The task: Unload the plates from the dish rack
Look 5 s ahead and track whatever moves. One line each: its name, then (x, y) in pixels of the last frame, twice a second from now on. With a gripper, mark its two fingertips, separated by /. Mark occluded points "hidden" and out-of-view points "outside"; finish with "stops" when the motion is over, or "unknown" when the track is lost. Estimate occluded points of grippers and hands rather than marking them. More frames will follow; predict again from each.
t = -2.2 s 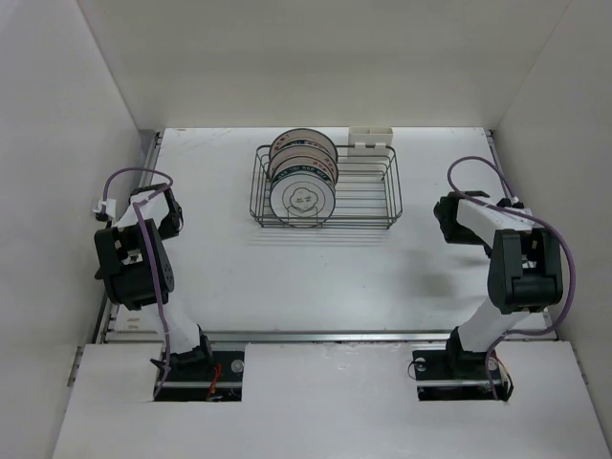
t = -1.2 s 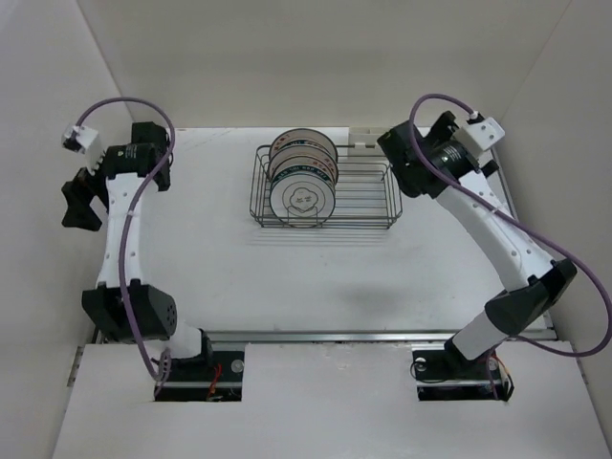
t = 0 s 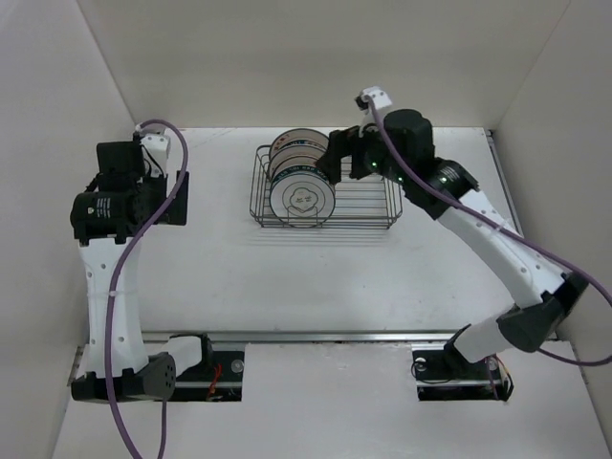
white plate with flower outline: (302, 199) (302, 199) (302, 198) (305, 178) (314, 154) (317, 219) (320, 286) (318, 291) stops
green-rimmed plate: (302, 191) (302, 191) (302, 191) (302, 191) (302, 191) (302, 191) (302, 191) (302, 191) (307, 189) (313, 185) (311, 177)
robot's left gripper: (131, 207)/(178, 212) (157, 206)/(199, 212) (159, 206)/(201, 212) (158, 206)/(200, 212) (170, 200)/(210, 208) (239, 172)/(266, 184) (273, 165)/(295, 180) (276, 169)/(292, 181) (282, 175)/(291, 182) (289, 176)/(293, 178) (285, 163)/(288, 164)
robot's right gripper: (319, 160)/(350, 148) (315, 190)/(332, 182) (322, 197)/(331, 193) (329, 189)/(330, 189) (347, 155)/(347, 155) (350, 264)/(350, 264) (348, 291)/(349, 291) (344, 289)/(353, 289) (345, 284)/(355, 284) (347, 285)/(357, 285) (340, 262)/(361, 258)

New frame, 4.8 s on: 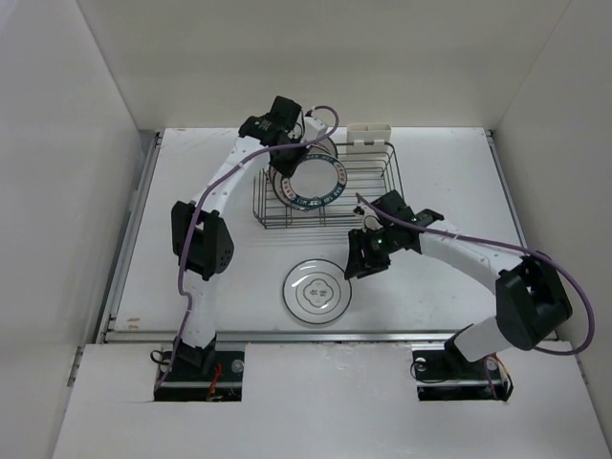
green-rimmed plate: (314, 181) (308, 173) (311, 282) (318, 286) (319, 287) (323, 295) stops
orange sunburst plate: (304, 183) (304, 183) (304, 183) (304, 183) (304, 183) (304, 183) (304, 183) (304, 183) (304, 183) (298, 176) (310, 132)
robot's left gripper: (289, 172)/(292, 174) (280, 153)/(282, 154) (297, 253)/(298, 255) (309, 259)/(311, 261) (305, 257)/(308, 261) (305, 254)/(311, 262) (241, 191)/(261, 199) (211, 194)/(232, 197) (212, 193)/(232, 197) (211, 193)/(232, 197) (218, 172)/(240, 178)
robot's right gripper: (345, 277)/(357, 276) (350, 231)/(373, 222) (371, 216)/(401, 216) (384, 221)/(413, 224) (388, 225)/(418, 229) (385, 225)/(415, 229) (350, 146)/(383, 146) (326, 164)/(337, 159) (321, 171)/(330, 166) (325, 170)/(325, 170) (343, 135)/(343, 135)

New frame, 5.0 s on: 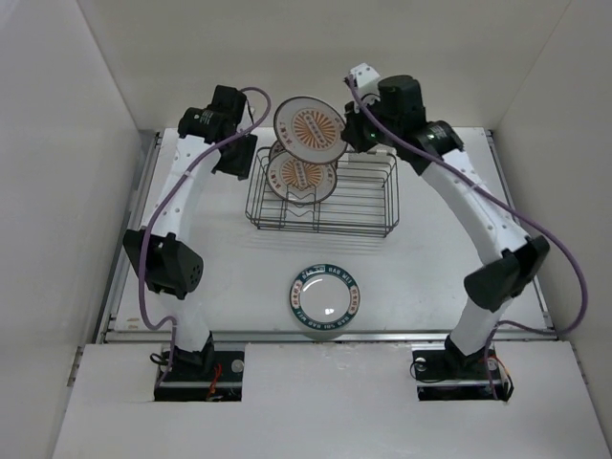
orange sunburst plate: (311, 130) (319, 240) (326, 292) stops
orange sunburst plate: (302, 175) (302, 175) (302, 175) (302, 175) (301, 174) (310, 164) (307, 125) (258, 184) (238, 242) (241, 258) (240, 264)
wire dish rack with cutlery holder: (323, 188) (323, 188) (323, 188) (323, 188) (323, 186) (337, 170) (338, 169) (338, 169) (338, 169) (335, 177) (332, 182)
robot's left gripper: (218, 172)/(240, 177) (253, 155)/(275, 164) (274, 151)/(296, 164) (272, 149)/(293, 162) (280, 155)/(293, 164) (286, 163)/(288, 165) (277, 130)/(280, 132) (204, 177)/(206, 178) (212, 250)/(215, 250) (215, 262)/(218, 261) (206, 266)/(213, 265)
robot's right gripper: (343, 135)/(343, 135) (354, 264)/(354, 264) (352, 288)/(356, 288) (350, 289)/(367, 287) (350, 287)/(367, 285) (351, 286)/(369, 285) (339, 240)/(360, 239) (399, 134)/(425, 140) (404, 153)/(410, 154) (408, 171)/(410, 172) (405, 190)/(407, 191)

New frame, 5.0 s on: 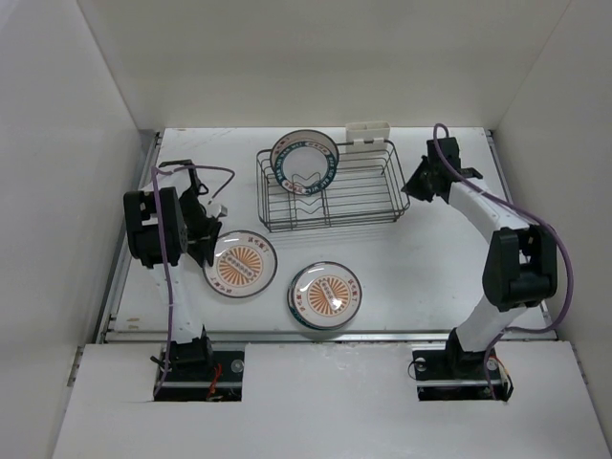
green-rimmed plate: (305, 167) (301, 166) (301, 166) (301, 166) (301, 166) (300, 165) (298, 164) (297, 163) (297, 161) (295, 159) (303, 188)
robot's left gripper: (204, 266)/(212, 265) (198, 265)/(208, 264) (190, 237)/(202, 237) (197, 226)/(210, 226) (233, 189)/(250, 191) (251, 200)/(254, 201) (251, 200)/(254, 201) (251, 199)/(254, 199) stops
robot's right gripper: (405, 190)/(407, 191) (392, 193)/(407, 207) (332, 135)/(354, 130) (314, 159)/(328, 154) (314, 157)/(328, 151) (316, 157)/(327, 153) (312, 165)/(322, 160) (314, 176)/(333, 167) (307, 155)/(326, 147) (316, 157)/(316, 157) (327, 141)/(327, 141)

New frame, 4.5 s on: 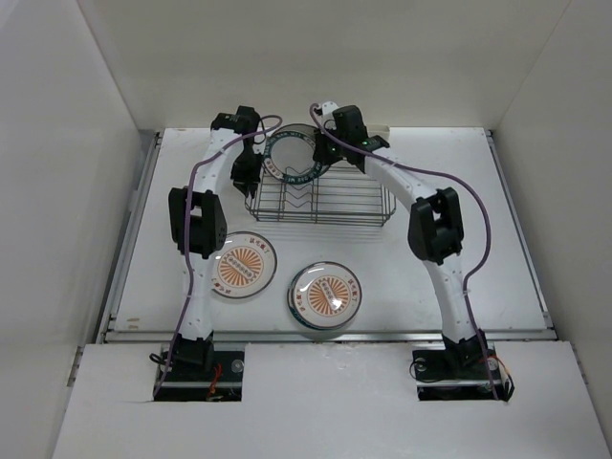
green-rimmed plate: (295, 158) (303, 187) (312, 216) (323, 273) (326, 289) (327, 296) stops
orange sunburst plate: (300, 151) (303, 153) (306, 155) (307, 153) (307, 152) (306, 152) (305, 152) (305, 152) (305, 152) (306, 148) (300, 134)
robot's left gripper: (250, 196)/(254, 197) (250, 195)/(254, 196) (250, 195)/(254, 195) (259, 198)/(263, 196) (259, 198)/(263, 197) (253, 191)/(258, 189) (249, 167)/(263, 168) (269, 120)/(293, 134) (284, 136)/(289, 140) (282, 134)/(286, 137) (277, 111)/(280, 112)
robot's right gripper: (316, 157)/(317, 156) (325, 145)/(325, 145) (346, 151)/(346, 151) (354, 278)/(354, 278) (352, 292)/(353, 292) (350, 293)/(368, 292) (349, 291)/(369, 290) (346, 280)/(366, 279) stops

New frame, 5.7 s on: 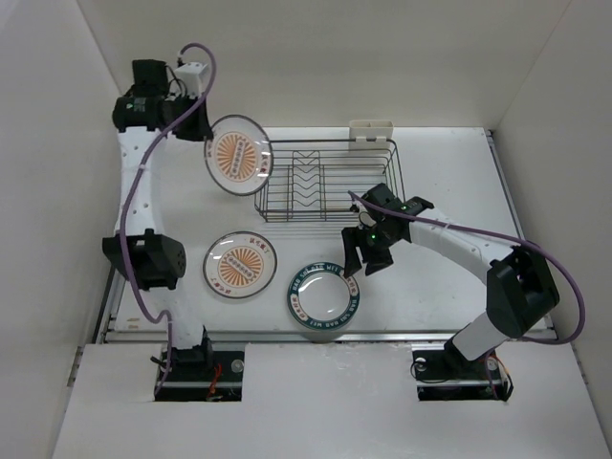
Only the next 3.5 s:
orange sunburst plate: (238, 155) (212, 230) (213, 253) (229, 266) (239, 272) (240, 269) (241, 265) (242, 264)
robot's left gripper: (212, 134)/(215, 135) (182, 202)/(185, 203) (188, 220)/(190, 221) (210, 232)/(211, 232) (213, 244)/(223, 246) (198, 229)/(211, 231) (156, 222)/(178, 221) (81, 221)/(123, 205)
robot's right gripper: (346, 276)/(365, 274) (344, 272)/(363, 270) (344, 271)/(363, 269) (343, 270)/(362, 268) (344, 270)/(363, 267) (348, 260)/(368, 258) (381, 231)/(409, 235) (448, 220)/(483, 235)

